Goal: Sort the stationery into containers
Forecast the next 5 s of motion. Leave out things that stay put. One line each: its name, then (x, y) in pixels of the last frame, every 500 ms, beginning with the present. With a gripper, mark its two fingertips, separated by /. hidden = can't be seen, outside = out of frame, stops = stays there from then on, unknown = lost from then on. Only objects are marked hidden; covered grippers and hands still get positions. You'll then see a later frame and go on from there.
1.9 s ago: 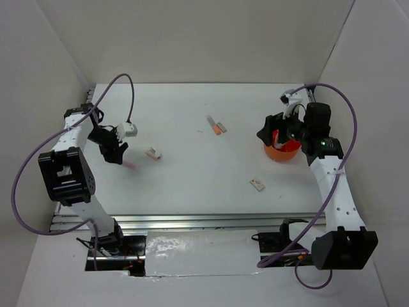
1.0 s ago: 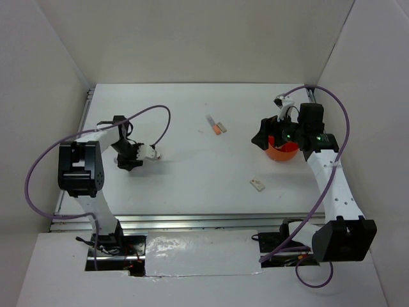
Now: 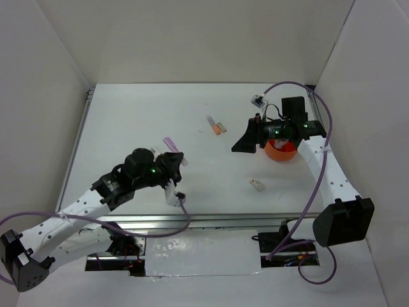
purple highlighter: (175, 151) (195, 168) (208, 178) (210, 177) (233, 166) (283, 147) (301, 145) (299, 147) (296, 148) (293, 149) (290, 150)
robot's left gripper: (183, 155)/(181, 157) (208, 181)/(207, 181) (214, 186)/(212, 186) (215, 186)/(212, 186) (213, 184)/(205, 185) (200, 126)/(205, 152) (167, 107)/(185, 120) (171, 113)/(189, 123) (170, 116)/(188, 124) (167, 114)/(185, 120) (161, 112)/(179, 116)
robot's right gripper: (232, 148)/(238, 142) (214, 159)/(216, 155) (205, 166)/(205, 162) (203, 169)/(203, 167) (221, 155)/(221, 154) (287, 137)/(292, 137) (311, 133)/(315, 134) (309, 130)/(313, 132) (302, 129)/(306, 131) (298, 123)/(308, 126) (251, 78)/(261, 75)

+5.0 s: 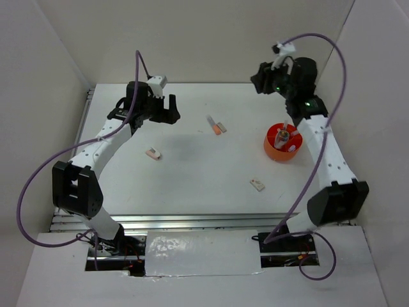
robot's left gripper: (161, 112)/(179, 116) (154, 120)/(171, 123) (154, 123)/(171, 125) (154, 125)/(171, 127) (154, 127)/(170, 129) (153, 128)/(170, 130) (154, 128)/(171, 130) (154, 128)/(171, 130) (152, 129)/(169, 131) stops
robot's right gripper: (251, 78)/(261, 75) (208, 118)/(219, 113) (208, 123)/(218, 118) (205, 123)/(213, 119) (205, 126)/(211, 123) (206, 139)/(211, 136) (202, 119)/(214, 113) (205, 125)/(216, 120) (204, 131)/(210, 129) (200, 121)/(213, 117) (203, 121)/(217, 120)

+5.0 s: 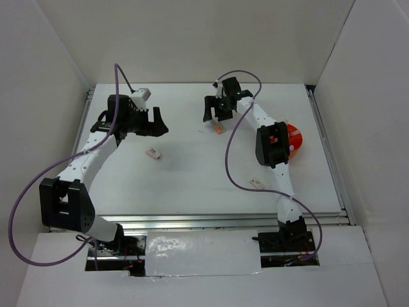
orange highlighter: (215, 125) (206, 129) hidden hidden (196, 133) (199, 133) (201, 145) (200, 161) (196, 174) (196, 180) (195, 183)
robot's left gripper: (151, 127)/(167, 129) (149, 129)/(166, 130) (146, 131)/(163, 131) (143, 135)/(160, 137) (142, 136)/(159, 138) (139, 137)/(157, 138) (139, 139)/(156, 139) (160, 151)/(166, 166) (180, 168)/(178, 184) (185, 170)/(181, 184) (186, 176)/(185, 180)
robot's right gripper: (203, 121)/(217, 120) (200, 125)/(210, 126) (192, 141)/(199, 139) (192, 148)/(206, 143) (192, 138)/(208, 138) (196, 135)/(204, 135) (199, 143)/(203, 142) (202, 170)/(205, 168) (197, 178)/(199, 177) (196, 182)/(198, 181) (195, 185)/(196, 184)

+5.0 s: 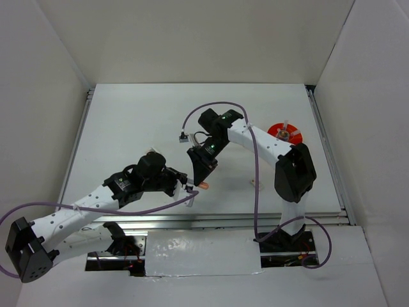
orange highlighter: (195, 183) (197, 176) (208, 159) (204, 149) (203, 146) (204, 148) (205, 150) (260, 139) (309, 132) (300, 137) (297, 140)
robot's left gripper: (187, 176)/(186, 180) (192, 178)/(192, 183) (204, 169)/(205, 173) (202, 163)/(203, 165) (202, 160)/(203, 163) (204, 163)/(205, 166) (199, 157)/(205, 169) (180, 143)/(193, 154) (177, 147)/(191, 159) (175, 139)/(190, 151) (168, 136)/(185, 146)
robot's right gripper: (195, 185)/(197, 183) (220, 125)/(224, 121) (212, 141)/(214, 133) (209, 145)/(209, 138) (208, 146)/(207, 141) (203, 145)/(204, 139) (203, 143)/(203, 141) (265, 130)/(268, 129) (311, 124)/(315, 124) (300, 126)/(305, 126) (295, 132)/(299, 132)

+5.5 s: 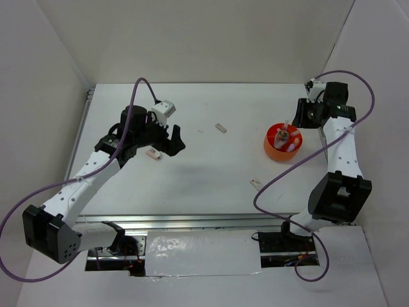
small grey eraser: (221, 127) (221, 127) (221, 127) (221, 127) (221, 127) (222, 130) (251, 115) (282, 113) (307, 118) (307, 127) (303, 130)
robot's left gripper: (169, 135)/(185, 145) (168, 135)/(184, 143) (163, 136)/(179, 142) (162, 136)/(178, 142) (162, 136)/(177, 142) (162, 136)/(178, 142) (164, 136)/(179, 142) (165, 136)/(180, 143) stops
robot's right gripper: (292, 124)/(299, 124) (242, 101)/(247, 99) (219, 124)/(226, 122) (214, 128)/(221, 125) (214, 131)/(223, 127) (220, 131)/(220, 131) (264, 96)/(266, 95) (282, 115)/(284, 114) (308, 119)/(310, 118) (307, 128)/(309, 128) (301, 133)/(303, 132)

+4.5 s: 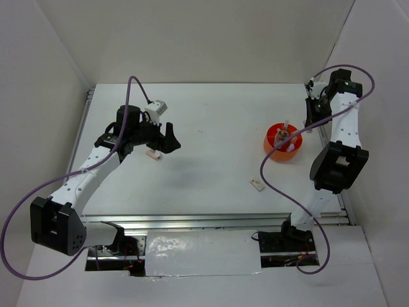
small grey eraser: (307, 127) (303, 130) (298, 132) (297, 132) hidden hidden hidden hidden hidden hidden hidden
small white staple box: (257, 185) (257, 185) (257, 185) (257, 185) (257, 185) (257, 185) (257, 185) (257, 185) (257, 183) (252, 139) (263, 123)
robot's right gripper: (307, 128)/(310, 128) (301, 133)/(303, 132) (297, 132)/(299, 132) (295, 132)/(300, 132) (299, 119)/(303, 118) (258, 140)/(262, 137) (251, 179)/(257, 174) (249, 185)/(259, 177) (251, 183)/(256, 180) (239, 140)/(244, 137) (266, 114)/(272, 112)

